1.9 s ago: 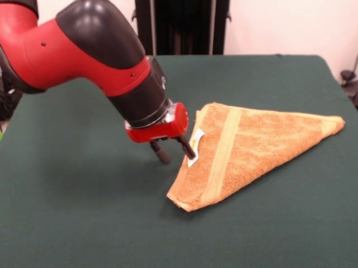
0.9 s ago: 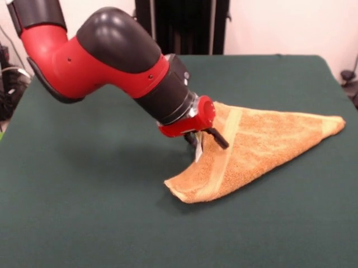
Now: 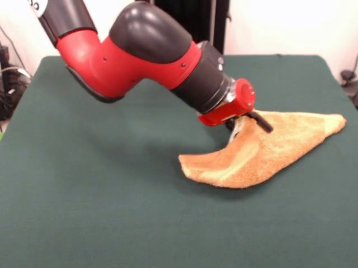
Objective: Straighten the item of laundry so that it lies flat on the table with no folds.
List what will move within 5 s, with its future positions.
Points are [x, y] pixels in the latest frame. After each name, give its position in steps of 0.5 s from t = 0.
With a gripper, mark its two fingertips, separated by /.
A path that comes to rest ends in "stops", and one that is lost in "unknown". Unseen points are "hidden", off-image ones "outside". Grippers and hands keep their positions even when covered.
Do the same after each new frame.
orange towel: [261, 146] [267, 143] [269, 143] [267, 143] [265, 143] [264, 146] [262, 149] [261, 149] [264, 153] [273, 158] [281, 164]
gripper: [268, 133]/[250, 139] [286, 119]/[268, 127] [284, 118]/[265, 126] [284, 125]/[284, 125] [288, 126]/[288, 126] [279, 144]/[279, 144] [276, 154]/[276, 154] [253, 149]/[253, 149] [274, 147]/[274, 147] [303, 176]/[303, 176] [314, 198]/[312, 195]

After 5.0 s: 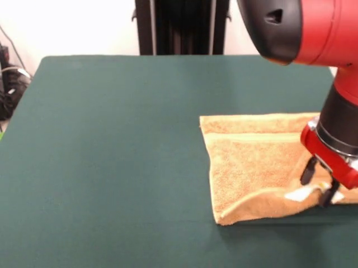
orange towel: [281, 164] [283, 166] [285, 174] stops
gripper: [314, 196]/[312, 194] [331, 211]/[311, 190] [347, 215]/[325, 193] outside/[356, 170] outside/[332, 133] [278, 145]/[260, 124] [225, 141]/[212, 121] [224, 143]/[213, 124] [262, 142]/[250, 124] [280, 145]/[268, 128] [276, 155]/[264, 138]

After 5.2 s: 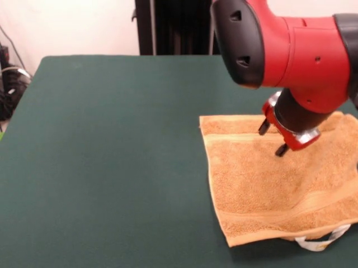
orange towel: [285, 174] [268, 175] [257, 174] stops
gripper: [274, 155]/[262, 138] [245, 152]/[233, 135] [193, 142]/[181, 126] [167, 129]/[155, 113] [165, 117]/[152, 99] [151, 135]/[135, 116] [161, 157]/[144, 140] [182, 152]/[166, 137] [189, 151]/[174, 136] [196, 156]/[181, 142] [192, 154]/[178, 139]

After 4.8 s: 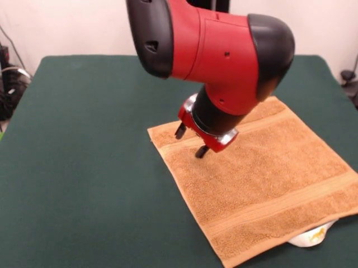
gripper: [194, 156]/[179, 141] [187, 151]/[173, 136] [164, 144]/[151, 128] [148, 139]/[136, 123] [158, 137]/[146, 121] [181, 129]/[168, 114] [188, 134]/[175, 119] [185, 140]/[172, 125] [184, 141]/[172, 126] [184, 141]/[171, 126] [179, 142]/[166, 126]

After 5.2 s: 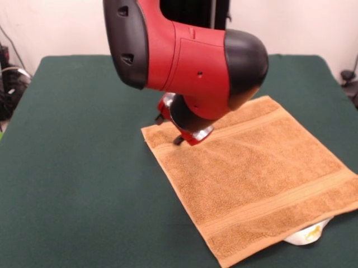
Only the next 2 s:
orange towel: [250, 173] [239, 170] [216, 166] [212, 165] [213, 165]
gripper: [173, 142]/[160, 127] [150, 144]/[137, 128] [127, 140]/[115, 124] [123, 139]/[111, 123] [136, 120]/[124, 104]

